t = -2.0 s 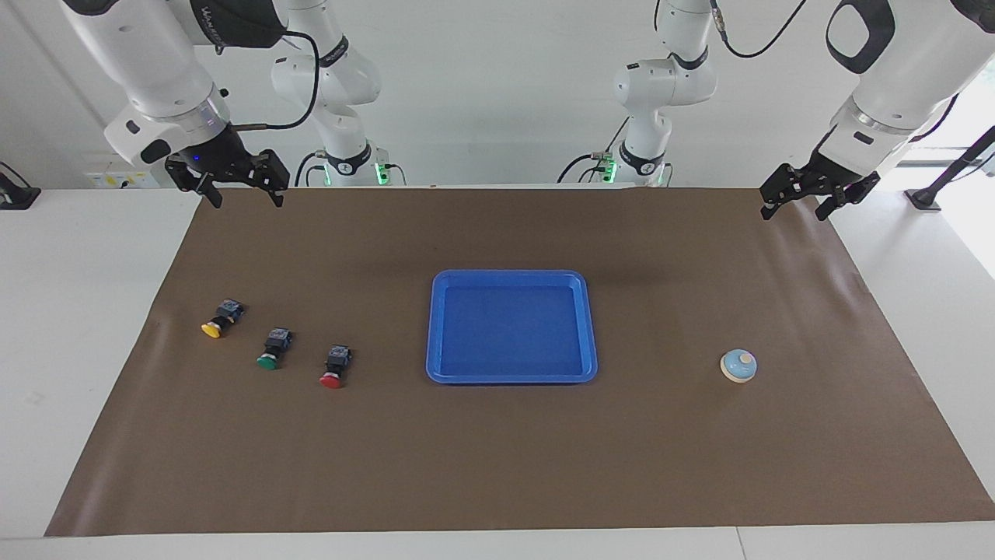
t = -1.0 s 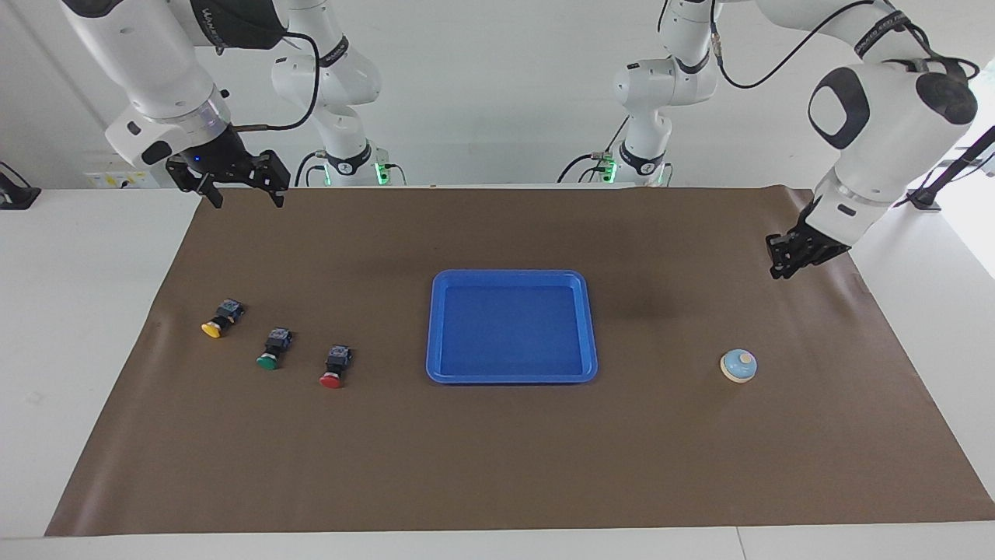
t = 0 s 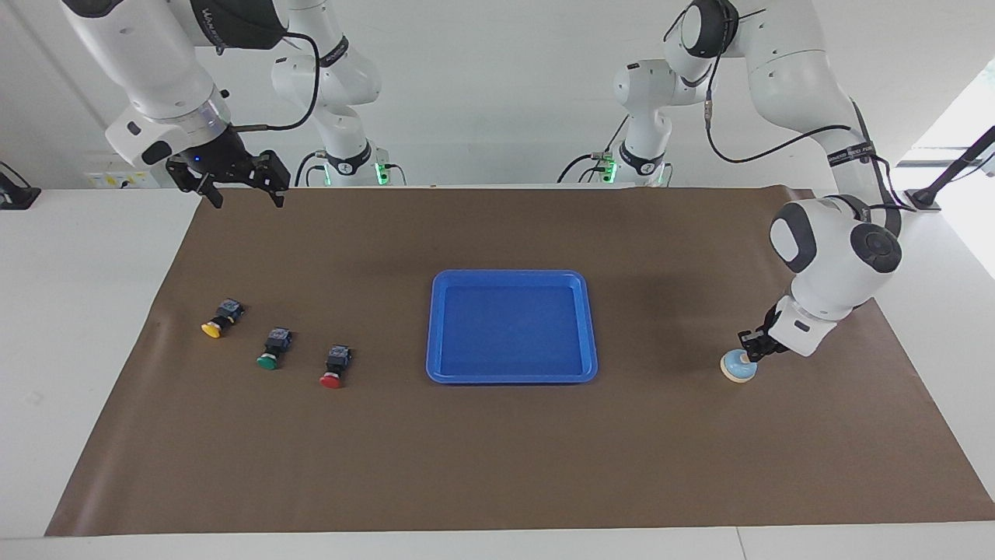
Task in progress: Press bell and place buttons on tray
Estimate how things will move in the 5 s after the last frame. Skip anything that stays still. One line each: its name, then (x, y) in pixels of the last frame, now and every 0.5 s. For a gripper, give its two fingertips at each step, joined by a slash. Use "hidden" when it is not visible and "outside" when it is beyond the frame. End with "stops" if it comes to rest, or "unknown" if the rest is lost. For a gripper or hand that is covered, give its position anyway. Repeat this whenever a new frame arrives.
robot's left gripper: (758, 355)/(758, 355) (754, 358)/(754, 358) (772, 320)/(773, 320) (780, 234)/(806, 232) (762, 220)/(811, 217) stops
robot's right gripper: (221, 203)/(277, 202) (221, 203)/(277, 202) (221, 203)/(277, 202) (221, 203)/(277, 202) (221, 203)/(277, 202) (221, 203)/(277, 202) (227, 214)/(283, 213) (277, 256)/(327, 258) (316, 313)/(360, 317) (315, 335)/(357, 338) (313, 352)/(354, 355)

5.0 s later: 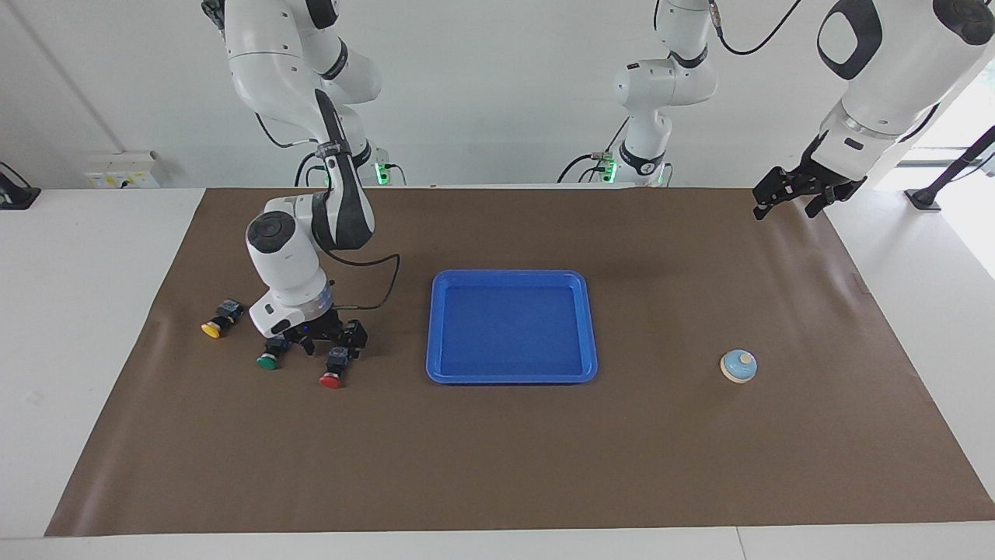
red push button: (334, 367) (334, 367) (343, 363) (381, 348) (444, 329) (460, 329) stops
robot's right gripper: (312, 352)/(354, 355) (319, 358)/(353, 360) (328, 363)/(346, 364) (358, 344)/(378, 346) (443, 317)/(462, 321) (454, 325)/(471, 329) (451, 326)/(472, 331) (418, 312)/(459, 325) (331, 313)/(376, 324) (257, 322)/(302, 329) (241, 327)/(283, 332)

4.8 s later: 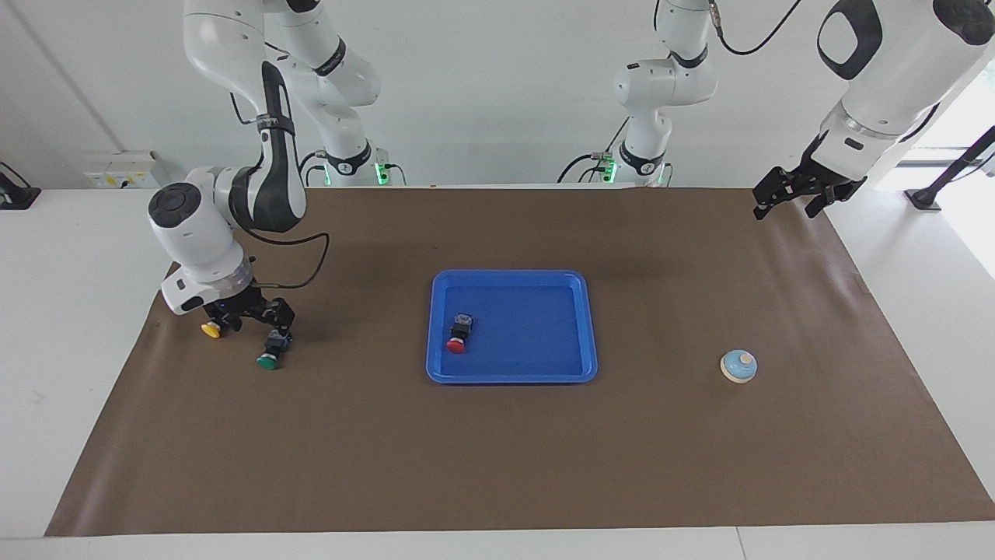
green push button: (274, 348) (274, 348) (274, 348) (274, 350) (320, 348) (383, 338) (475, 331) (497, 336) stops
robot's right gripper: (240, 328)/(283, 333) (250, 330)/(292, 334) (258, 334)/(292, 337) (269, 339)/(287, 339) (311, 335)/(330, 336) (418, 316)/(437, 318) (485, 316)/(503, 319) (491, 329)/(508, 333) (480, 324)/(513, 331) (422, 318)/(465, 332) (304, 317)/(352, 327)

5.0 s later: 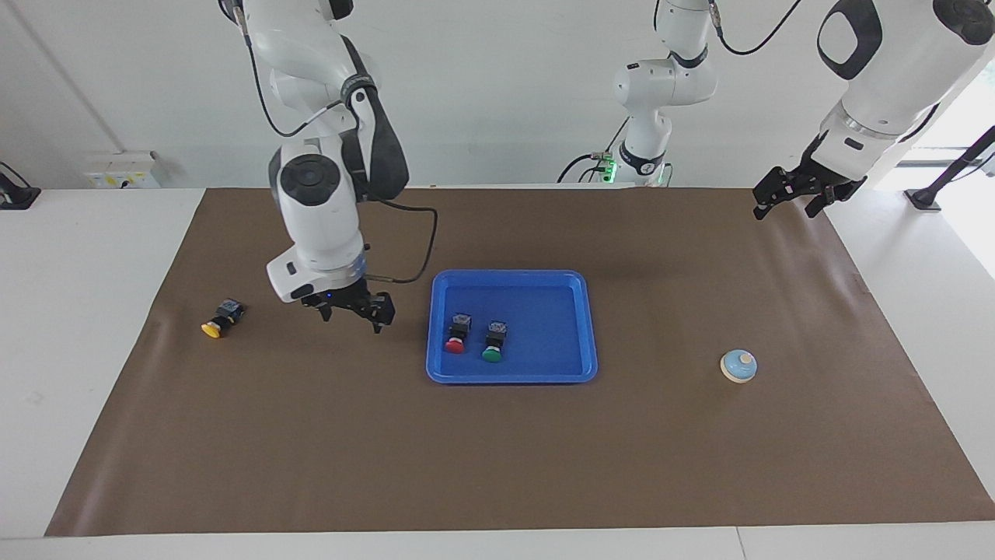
yellow push button: (222, 319) (222, 319) (222, 319) (222, 319) (222, 319) (232, 324) (265, 325) (384, 312) (469, 307) (520, 309) (530, 313)
robot's right gripper: (294, 317)/(342, 327) (208, 311)/(254, 319) (184, 307)/(225, 315) (198, 310)/(239, 316) (205, 313)/(242, 318) (226, 322)/(245, 324) (271, 322)/(292, 323) (390, 305)/(411, 307) (490, 297)/(510, 300) (520, 312)/(539, 314) (522, 314)/(540, 315)

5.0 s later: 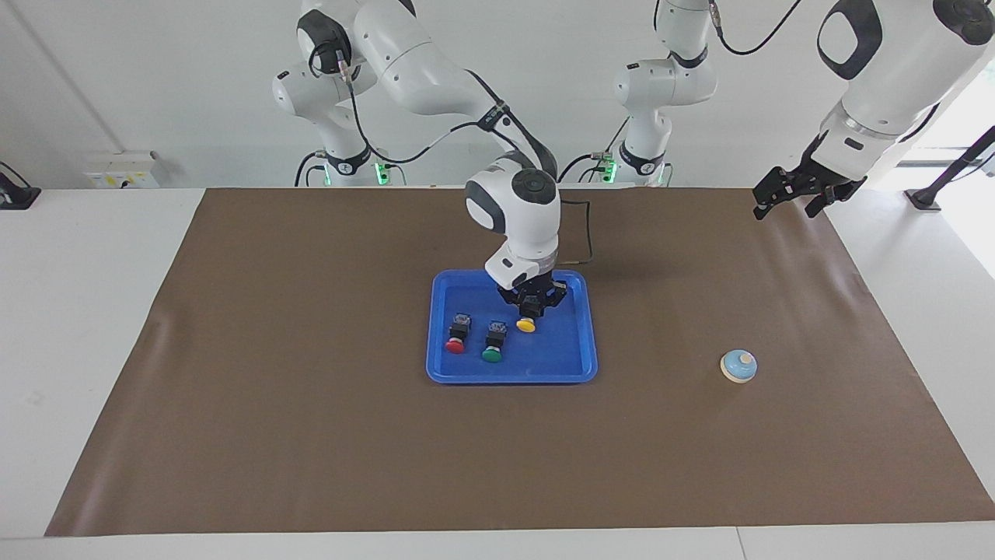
robot's left gripper: (762, 213)/(810, 210) (762, 213)/(810, 210) (762, 213)/(810, 210) (762, 213)/(810, 210) (762, 213)/(810, 210) (760, 213)/(809, 210) (760, 213)/(809, 210) (760, 213)/(809, 210) (760, 213)/(809, 210) (760, 213)/(808, 210) (761, 235)/(789, 233)
robot's right gripper: (522, 313)/(540, 314) (520, 306)/(551, 308) (486, 305)/(529, 314) (393, 311)/(441, 317) (291, 293)/(344, 293) (217, 222)/(273, 224) (211, 198)/(267, 200) (215, 212)/(270, 214) stops

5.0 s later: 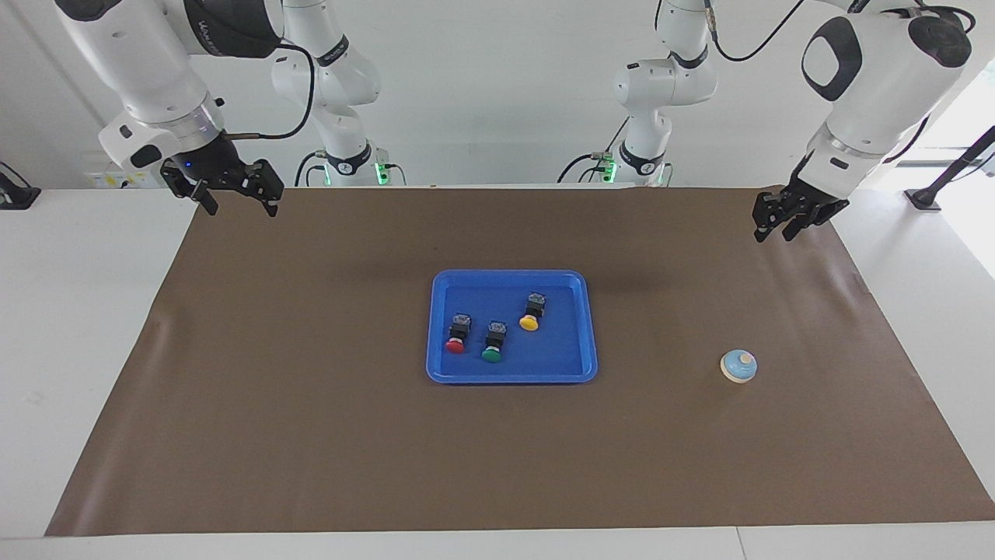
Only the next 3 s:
robot's left gripper: (762, 240)/(787, 238) (765, 315)/(765, 315) (754, 348)/(754, 348) (756, 353)/(756, 353) (754, 360)/(754, 360) (758, 356)/(758, 356) (779, 280)/(786, 280)

